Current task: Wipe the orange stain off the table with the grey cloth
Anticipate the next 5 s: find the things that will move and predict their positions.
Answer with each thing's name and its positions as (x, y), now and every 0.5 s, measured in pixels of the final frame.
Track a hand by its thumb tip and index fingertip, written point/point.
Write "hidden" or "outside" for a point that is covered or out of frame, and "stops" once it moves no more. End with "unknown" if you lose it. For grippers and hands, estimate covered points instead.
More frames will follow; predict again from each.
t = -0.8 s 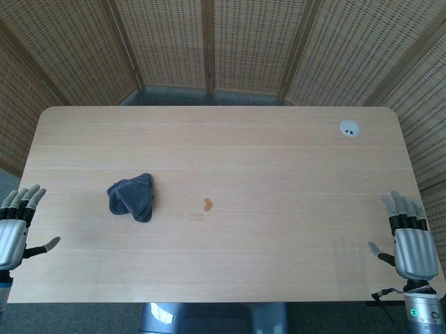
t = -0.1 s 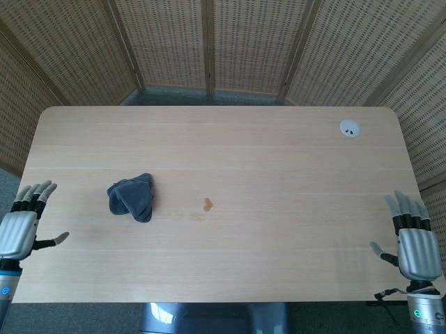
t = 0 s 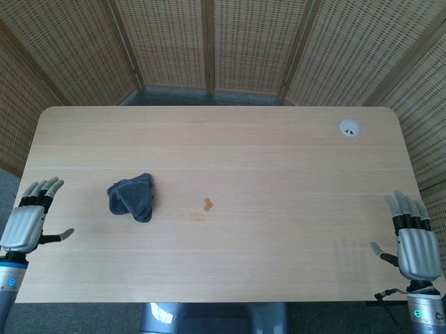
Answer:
grey cloth: (132, 197) (132, 197) (134, 199) (137, 201) (150, 191) (183, 175) (217, 181) (228, 193) (224, 200) (214, 198) (194, 201)
left robot hand: (73, 230)/(63, 181) (111, 213)/(112, 168) (126, 204)/(128, 178) (139, 197)/(141, 185) (150, 185)/(153, 173) (181, 170)/(186, 156) (217, 176)/(223, 164) (232, 189)/(239, 179) (228, 200)/(236, 193) (213, 203)/(221, 194) (192, 204)/(200, 194)
right robot hand: (371, 243)/(386, 196) (371, 244)/(386, 196) (372, 243)/(388, 195) (373, 242)/(389, 195) (373, 242)/(389, 195) (374, 242)/(391, 194) (379, 240)/(399, 192) (382, 239)/(403, 191) (385, 238)/(406, 190) stops

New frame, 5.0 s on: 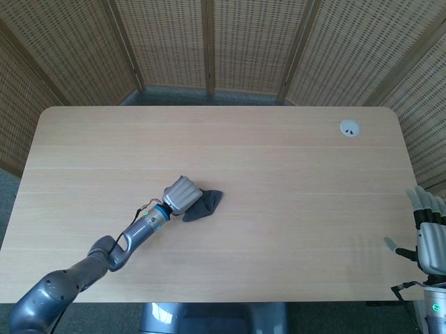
grey cloth: (194, 201) (198, 202) (220, 205) (230, 207) (234, 208) (210, 204) (178, 195) (178, 196) (192, 195) (155, 174) (109, 170)
left robot hand: (192, 204)/(200, 194) (201, 207)/(209, 198) (226, 209)/(234, 201) (233, 209)/(242, 200) (232, 207)/(241, 198) (197, 201)/(205, 189) (165, 193)/(173, 181) (168, 193)/(176, 182) (186, 191)/(193, 179) (145, 168)/(151, 154) (97, 163)/(101, 148)
right robot hand: (385, 238)/(407, 190) (383, 238)/(405, 191) (385, 237)/(408, 189) (385, 237)/(408, 189) (385, 238)/(407, 190) (382, 239)/(403, 191) (381, 239)/(402, 191) (381, 239)/(402, 191) (382, 238)/(404, 190) (380, 239)/(400, 192) (378, 240)/(397, 193)

